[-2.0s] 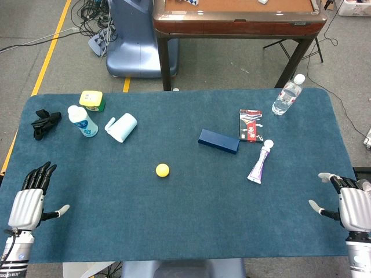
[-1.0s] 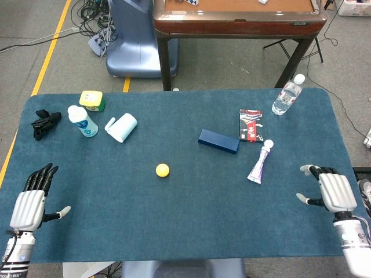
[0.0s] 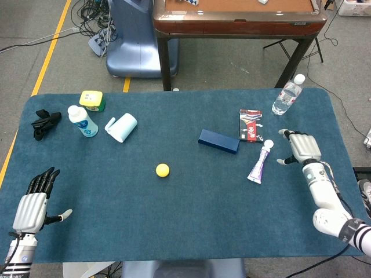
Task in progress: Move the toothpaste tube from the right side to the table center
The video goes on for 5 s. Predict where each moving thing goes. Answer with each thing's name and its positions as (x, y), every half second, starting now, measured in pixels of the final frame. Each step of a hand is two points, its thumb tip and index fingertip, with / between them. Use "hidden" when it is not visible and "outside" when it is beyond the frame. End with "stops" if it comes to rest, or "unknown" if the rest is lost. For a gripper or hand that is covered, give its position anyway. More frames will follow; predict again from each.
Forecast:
purple and white toothpaste tube: (260, 163) (260, 163) (260, 174) hidden (260, 175) stops
right robot hand: (277, 160)/(279, 131) (264, 162)/(265, 133) (250, 174)/(248, 144) (232, 189)/(224, 157) (255, 185)/(250, 153) (253, 189)/(248, 159) (253, 194)/(246, 164) (259, 188)/(251, 160) (254, 184)/(247, 159) (253, 183)/(249, 161) (254, 182)/(253, 163)

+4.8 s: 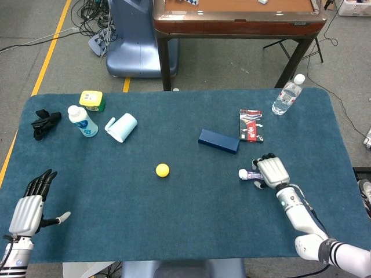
purple and white toothpaste tube: (261, 176) (260, 176) (256, 176) (241, 179) (219, 183) (201, 184) (191, 185) (188, 183) (186, 182) (187, 182) (180, 189)
left robot hand: (70, 213)/(57, 172) (69, 213)/(56, 172) (71, 212)/(61, 170) (83, 206)/(84, 165) (104, 204)/(119, 167) (126, 208)/(150, 177) (138, 211)/(165, 183) (137, 212)/(163, 182) (137, 211)/(160, 182) (133, 205)/(146, 170) (120, 186)/(131, 154)
right robot hand: (254, 182)/(253, 163) (254, 180)/(253, 164) (251, 178)/(250, 163) (237, 180)/(233, 165) (215, 185)/(209, 170) (197, 186)/(189, 172) (188, 187)/(179, 173) (185, 186)/(177, 172) (182, 184)/(175, 170) (183, 184)/(179, 170) (176, 191)/(173, 177)

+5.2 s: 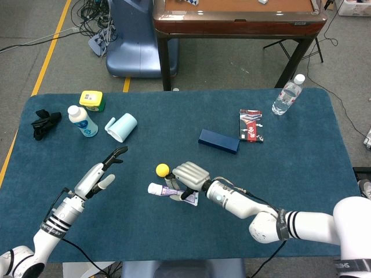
purple and white toothpaste tube: (173, 193) (156, 198) (144, 200) (138, 198) (136, 196) (136, 196) (143, 197) (162, 197) (176, 192) (170, 188) (172, 189)
left robot hand: (114, 176)/(128, 148) (125, 179)/(139, 147) (133, 183)/(147, 148) (137, 184)/(151, 149) (135, 183)/(151, 148) (133, 182)/(149, 147) (132, 183)/(148, 147) (121, 182)/(135, 144) (113, 184)/(125, 146) (112, 183)/(120, 146) (92, 184)/(86, 142)
right robot hand: (170, 196)/(168, 182) (153, 202)/(151, 186) (141, 203)/(140, 187) (134, 200)/(135, 184) (132, 198)/(133, 182) (132, 197)/(133, 182) (137, 198)/(137, 183) (157, 199)/(153, 185) (172, 195)/(166, 182) (180, 186)/(170, 170) (230, 167)/(226, 151)

